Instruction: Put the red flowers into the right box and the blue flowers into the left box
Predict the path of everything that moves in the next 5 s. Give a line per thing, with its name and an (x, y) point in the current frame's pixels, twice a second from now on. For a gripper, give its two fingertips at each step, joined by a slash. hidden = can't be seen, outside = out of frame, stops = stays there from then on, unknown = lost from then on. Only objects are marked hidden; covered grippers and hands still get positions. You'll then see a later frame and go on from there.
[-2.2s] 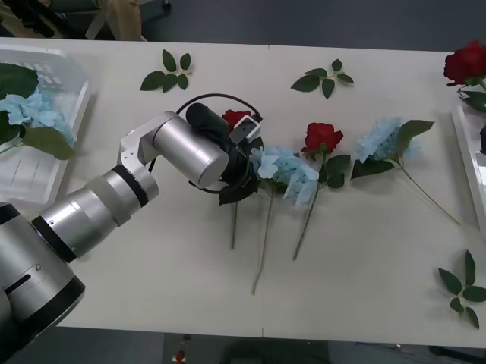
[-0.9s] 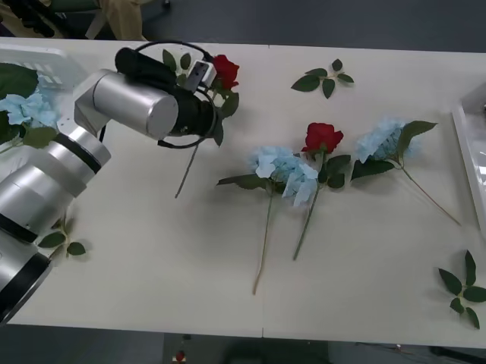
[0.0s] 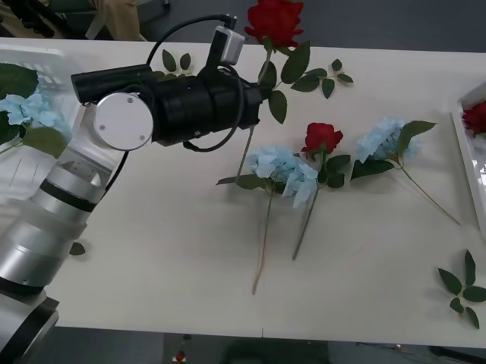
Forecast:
red rose: (274, 71) (347, 85) (380, 71) (400, 60) (400, 58) (400, 58) (400, 58) (400, 58) (399, 58) (398, 58) (395, 58)
left gripper: (270, 88)/(271, 93) (333, 99)/(334, 105) (366, 89)/(368, 95) (388, 80)/(390, 87) (389, 77)/(391, 84) (389, 77)/(391, 84) (389, 77)/(391, 84) (389, 77)/(391, 84) (389, 77)/(391, 84) (386, 75)/(394, 86) (370, 65)/(408, 96)
right gripper: outside outside outside (473, 147)/(456, 159) (423, 163)/(409, 178) (381, 178)/(374, 198) (358, 166)/(350, 187) (327, 158)/(318, 176) (319, 158)/(313, 170) (319, 160)/(316, 165) (322, 158)/(319, 163)

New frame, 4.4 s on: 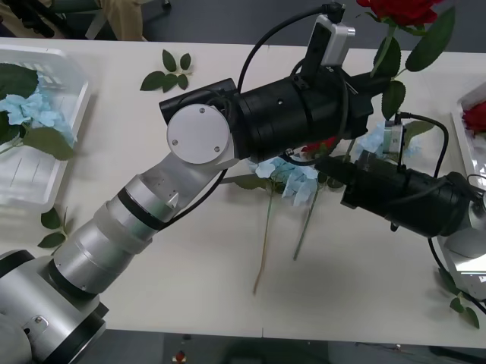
red rose: (399, 58) (396, 58) (415, 60) (458, 61) (478, 45) hidden hidden hidden hidden hidden hidden
left gripper: (389, 77)/(391, 84) (373, 67)/(405, 94) (364, 61)/(413, 100) (364, 61)/(413, 100) (364, 61)/(413, 100) (303, 58)/(346, 89) (255, 100)/(286, 131) (223, 127)/(248, 156) (231, 153)/(259, 177) (243, 191)/(270, 215) (254, 230)/(281, 253)
right gripper: (318, 160)/(315, 165) (321, 158)/(318, 163) (351, 157)/(348, 162) (417, 158)/(414, 163) (475, 177)/(474, 182) outside outside outside outside outside outside

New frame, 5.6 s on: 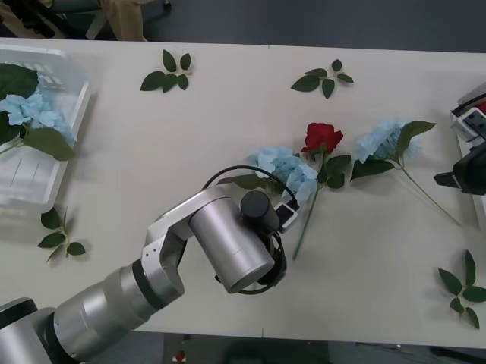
blue hydrangea: (273, 193) (273, 193) (273, 193) (272, 189) (270, 184) (166, 74) (30, 50) (19, 79) (9, 105) (8, 118) (9, 127)
red rose: (322, 171) (322, 171) (322, 171) (331, 177) (342, 184) stops
blue hydrangea: (396, 156) (396, 156) (396, 156) (396, 157) (395, 157) (389, 161) (405, 150) (416, 131) (417, 111) (379, 87) (331, 56)
left gripper: (256, 242)/(283, 262) (256, 233)/(279, 246) (262, 235)/(271, 240) (249, 224)/(254, 227) (230, 209)/(235, 212) (103, 100)/(107, 105) outside outside outside outside (0, 127)/(15, 147)
right gripper: (454, 167)/(434, 178) (410, 171)/(389, 184) (405, 173)/(386, 187) (402, 172)/(384, 185) (396, 171)/(380, 182) (385, 169)/(381, 173) (405, 159)/(402, 163) (406, 145)/(403, 150) (399, 130)/(396, 136) (356, 111)/(353, 117) (303, 79)/(300, 86)

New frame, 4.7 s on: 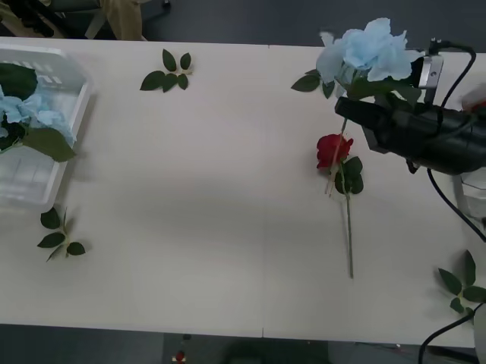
blue hydrangea: (364, 78) (315, 48) (289, 39) (289, 39) (290, 38) (290, 38) (278, 39) (271, 39) (219, 41) (133, 46) (77, 56)
left gripper: outside (24, 126)/(41, 148) (147, 121)/(169, 152) (167, 115)/(181, 145) (162, 118)/(173, 142) (229, 112)/(246, 134) (262, 115)/(277, 132) (269, 121)/(275, 129) (220, 125)/(221, 130) (135, 130)/(136, 135) outside
right gripper: (339, 103)/(336, 109) (287, 68)/(284, 75) (261, 55)/(258, 61) (261, 54)/(258, 61) (262, 52)/(259, 58) (261, 51)/(258, 58) (250, 53)/(247, 59) (243, 52)/(240, 59) (243, 50)/(238, 61) (242, 49)/(235, 66) (261, 75)/(256, 90)

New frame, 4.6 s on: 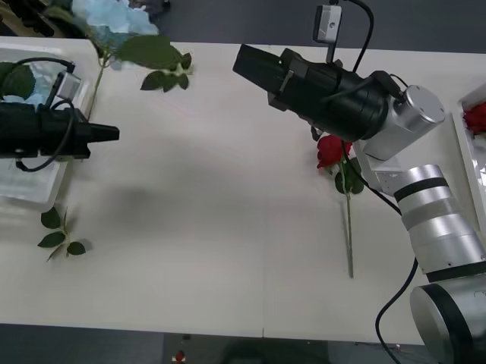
blue hydrangea: (9, 129) (9, 129) (9, 129) (10, 136) (11, 144) stops
red rose: (342, 184) (342, 184) (342, 184) (342, 184) (342, 184) (342, 184) (342, 184) (342, 184) (341, 182) (346, 174) (357, 148)
blue hydrangea: (116, 47) (68, 58) (19, 70) (15, 85) (21, 97) (23, 96) (23, 96) (23, 96) (28, 91) (32, 88) (32, 88)
left gripper: (118, 131)/(119, 136) outside outside outside outside outside outside (79, 61)/(96, 114) (135, 91)/(156, 131) (190, 126)/(219, 156) (207, 135)/(233, 174)
right gripper: (242, 49)/(235, 67) (266, 82)/(262, 95) (289, 114)/(289, 123) (308, 135)/(306, 147) (323, 151)/(319, 167) (328, 157)/(322, 174) (333, 166)/(322, 182) (339, 175)/(321, 190) (338, 177)/(328, 185) (343, 172)/(340, 176) (358, 151)/(356, 155)

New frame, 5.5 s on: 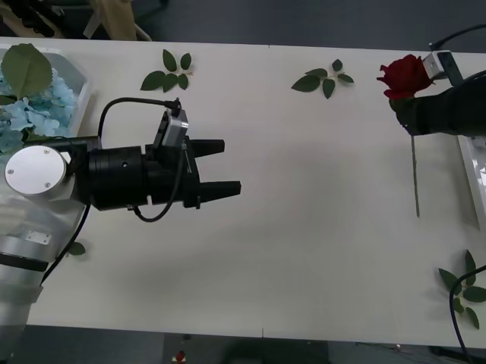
red rose: (408, 111) (476, 77) hidden hidden hidden hidden hidden hidden hidden hidden hidden
left gripper: (224, 146)/(241, 187) (254, 155)/(258, 206) (251, 158)/(250, 208) (248, 160)/(244, 210) stops
right gripper: (399, 112)/(398, 118) outside outside outside outside outside (481, 93)/(462, 118) (434, 110)/(428, 140) (372, 131)/(380, 165) (349, 143)/(358, 175) (350, 143)/(358, 174)

